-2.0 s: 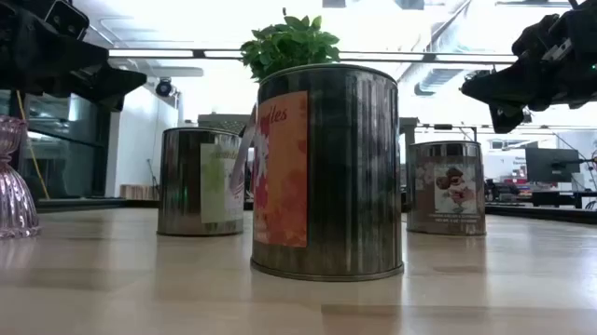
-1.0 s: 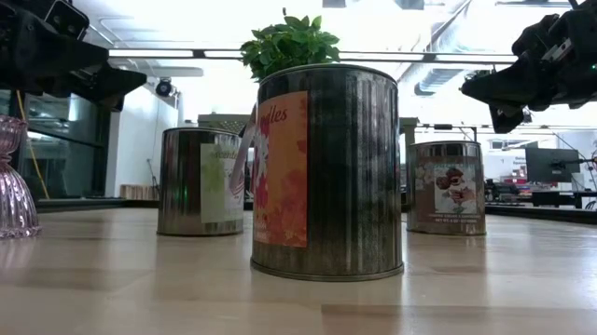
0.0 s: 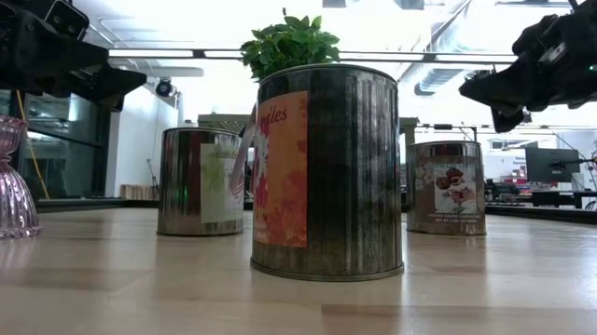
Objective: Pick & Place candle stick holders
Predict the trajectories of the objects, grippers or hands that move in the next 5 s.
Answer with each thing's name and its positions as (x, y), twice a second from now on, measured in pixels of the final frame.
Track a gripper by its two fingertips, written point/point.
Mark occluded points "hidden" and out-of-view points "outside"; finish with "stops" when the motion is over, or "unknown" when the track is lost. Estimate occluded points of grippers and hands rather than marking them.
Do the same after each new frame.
robot's right gripper: (459, 91)/(458, 91) (457, 90)/(457, 90) (470, 62)/(470, 63) (459, 73)/(459, 74) (459, 91)/(451, 101) (463, 67)/(443, 92) (470, 123)/(452, 135) (470, 121)/(438, 133) (458, 136)/(427, 146) (452, 149)/(422, 157) (455, 137)/(425, 152)

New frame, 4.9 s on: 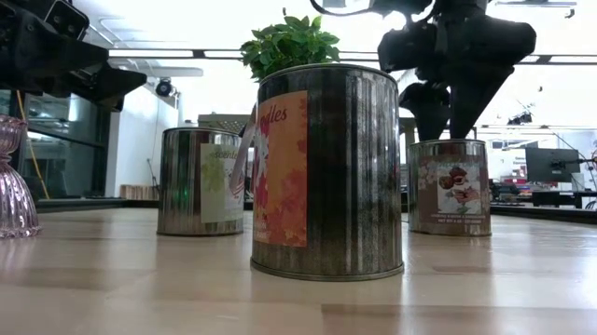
tin candle with brown label: (450, 187) (450, 187) (450, 187) (450, 187) (450, 187) (450, 187) (451, 187) (451, 187) (452, 187) (463, 187) (474, 187)
robot's right gripper: (453, 141)/(424, 153) (459, 132)/(430, 147) (473, 120)/(444, 138) (473, 123)/(447, 138) (477, 138)/(451, 148) (456, 141)/(447, 152) (466, 161)/(463, 170) (467, 162)/(469, 171) (469, 164)/(472, 170) (468, 166)/(469, 167) (468, 166)/(468, 166)

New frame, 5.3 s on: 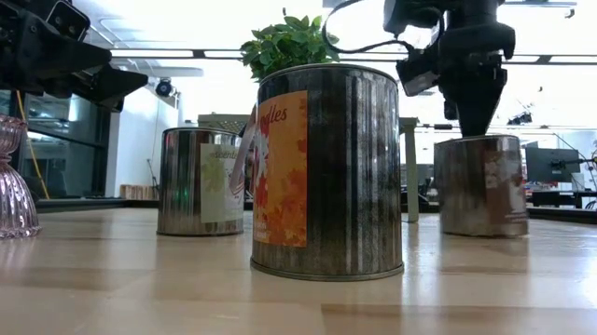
tin candle with brown label: (480, 186) (452, 137) (424, 89) (407, 60) hidden hidden hidden hidden hidden hidden hidden
robot's right gripper: (467, 152)/(467, 152) (457, 108)/(457, 108) (420, 49)/(420, 49) (399, 58)/(399, 58) (367, 67)/(367, 67) (383, 94)/(383, 94) (373, 95)/(373, 95) (370, 103)/(370, 103) (373, 104)/(373, 104) (375, 97)/(375, 97) (373, 97)/(373, 97)

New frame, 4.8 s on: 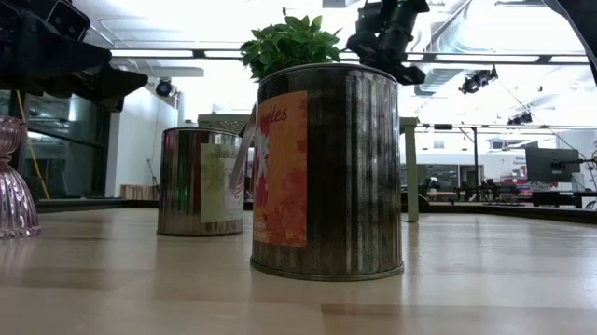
robot's right gripper: (373, 97)/(373, 97) (374, 98)/(374, 98) (374, 98)/(374, 98) (373, 98)/(373, 98) (374, 99)/(374, 99) (376, 99)/(376, 99) (374, 98)/(374, 98) (372, 101)/(372, 101) (371, 101)/(373, 102) (369, 99)/(375, 103) (378, 76)/(385, 82)

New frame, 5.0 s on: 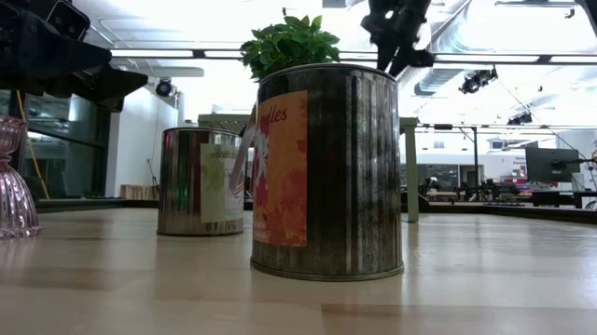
robot's right gripper: (378, 76)/(385, 82) (402, 15)/(406, 24) outside outside outside outside (415, 53)/(365, 60) (408, 74)/(360, 80) (397, 91)/(352, 98) (384, 122)/(361, 124) (381, 129)/(357, 131)

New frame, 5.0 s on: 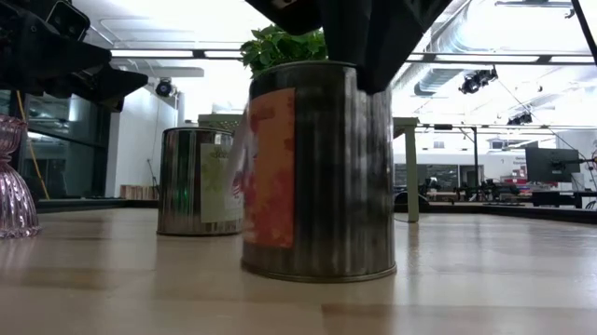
tin candle with orange label: (319, 171) (298, 168) (293, 167) (312, 168) (335, 143) (358, 118) (360, 51) (348, 19) (342, 39) (339, 66) (340, 73)
robot's right gripper: (381, 129)/(357, 131) (388, 159)/(365, 161) (379, 162)/(378, 162) (394, 137)/(394, 137) (399, 95)/(399, 95) (401, 49)/(400, 49) outside outside (349, 6)/(349, 6) (345, 33)/(345, 33) (348, 48)/(348, 48)

